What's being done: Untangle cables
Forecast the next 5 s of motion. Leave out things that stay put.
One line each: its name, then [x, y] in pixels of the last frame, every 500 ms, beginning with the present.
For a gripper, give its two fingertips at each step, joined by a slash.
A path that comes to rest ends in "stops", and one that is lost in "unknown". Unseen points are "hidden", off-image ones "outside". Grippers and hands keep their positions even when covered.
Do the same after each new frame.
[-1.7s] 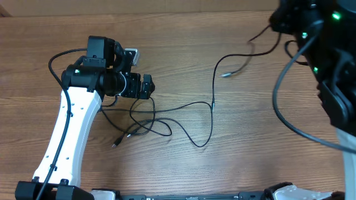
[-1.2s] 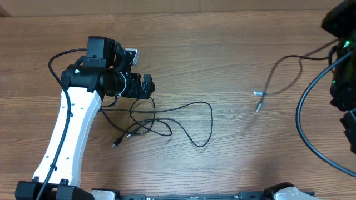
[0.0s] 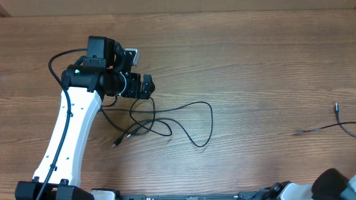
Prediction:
black cable with silver plugs: [337, 124] [344, 130] [347, 132] [349, 133] [345, 143] stops
long black cable: [164, 121] [164, 121] [164, 121] [164, 121] [164, 121] [164, 121] [164, 121] [164, 121] [164, 121] [166, 118] [176, 108]
robot's right gripper: outside outside outside outside outside outside [336, 61]/[348, 84] [274, 60]/[296, 75] [230, 88]/[255, 95] [204, 106]/[229, 105] [210, 116]/[211, 116]

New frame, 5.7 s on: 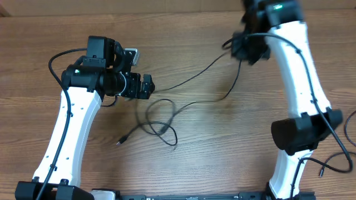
long black cable: [190, 93] [221, 68] [252, 42] [301, 42] [334, 61] [326, 73] [325, 80] [327, 82] [328, 84] stops
short black USB cable: [155, 123] [161, 120] [167, 116] [170, 114] stops
robot's right gripper: [241, 56]/[241, 56] outside outside outside outside outside outside outside outside outside [289, 39]/[309, 57]

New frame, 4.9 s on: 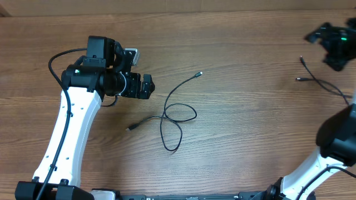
short black USB cable: [170, 114] [170, 114] [170, 114] [170, 114] [170, 115] [170, 118] [171, 120] [183, 104] [238, 49] [308, 24] [331, 49]
robot's right gripper: [302, 38]/[321, 57] [250, 52]/[271, 67] [217, 65]/[239, 84] [191, 77]/[210, 98] [180, 83]/[197, 106] [178, 99]/[188, 112] [180, 109]/[180, 109] [197, 90]/[197, 90] outside outside outside

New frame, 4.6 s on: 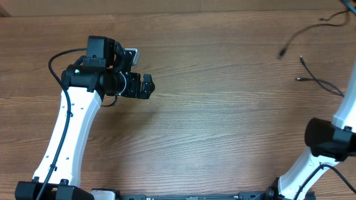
short black USB cable: [319, 27] [334, 55] [337, 58] [333, 63] stops
robot's right gripper: outside outside outside outside outside [276, 30]/[303, 49] [244, 54]/[270, 69] stops

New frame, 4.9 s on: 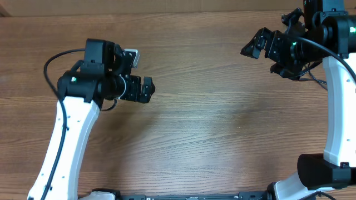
robot's left gripper: [128, 85]/[155, 89] [132, 76]/[161, 88] [119, 99]/[150, 113] [113, 111]/[143, 121] [102, 115]/[132, 119] stops
robot's right gripper: [244, 54]/[270, 68] [243, 54]/[270, 69] [243, 54]/[270, 69] [243, 54]/[270, 69] [243, 54]/[270, 69] [243, 54]/[270, 69] [250, 46]/[278, 59] [243, 54]/[268, 60] [249, 73]/[276, 70] [248, 106]/[276, 100] [248, 114]/[276, 109]

